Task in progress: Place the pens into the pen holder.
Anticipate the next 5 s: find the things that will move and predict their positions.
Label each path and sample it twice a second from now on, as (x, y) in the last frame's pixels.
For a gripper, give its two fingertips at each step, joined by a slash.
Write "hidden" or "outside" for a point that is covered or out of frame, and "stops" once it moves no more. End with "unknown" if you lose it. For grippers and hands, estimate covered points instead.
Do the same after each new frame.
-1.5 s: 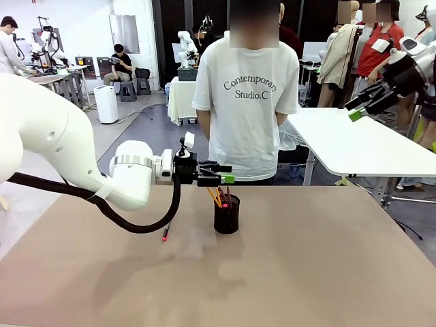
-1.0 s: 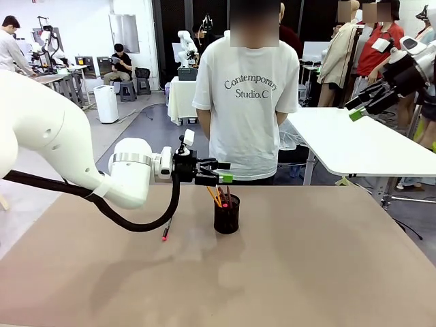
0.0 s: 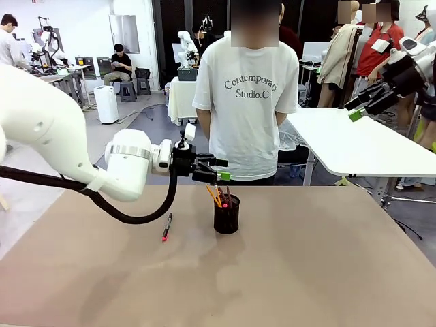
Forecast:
robot's left gripper: (230, 176)/(228, 163) (203, 182)/(205, 168) (153, 189)/(152, 172) (165, 214)/(151, 202) (173, 216)/(157, 205) (166, 217)/(147, 205) (175, 225)/(153, 216) (182, 225)/(159, 219) (177, 225)/(160, 221) (173, 222)/(168, 221) (172, 222)/(169, 221)

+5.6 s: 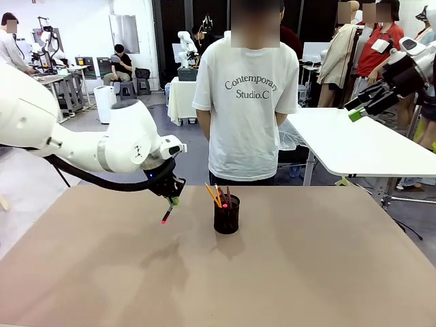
black marker pen with pink end: (170, 209) (192, 196) (201, 179) (210, 163) (214, 160) (225, 174) (235, 183) (237, 182) (238, 180) (230, 208) (230, 208)
robot's left gripper: (176, 204)/(174, 204) (198, 189)/(196, 189) (203, 174)/(203, 173) (217, 148)/(216, 148) (218, 149)/(217, 148) (230, 166)/(230, 165) (237, 175)/(237, 174) (242, 169)/(242, 167) (241, 171)/(241, 170) (237, 171)/(235, 167) (234, 171)/(231, 161)

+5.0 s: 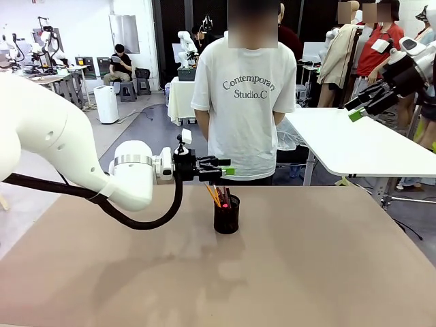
robot's left gripper: (234, 171)/(231, 161) (233, 172)/(229, 160) (233, 172)/(229, 160) (233, 172)/(229, 160) (227, 162)/(222, 152) (195, 160)/(198, 147) (153, 145)/(159, 132) (144, 132)/(149, 122) (145, 122)/(149, 110) stops

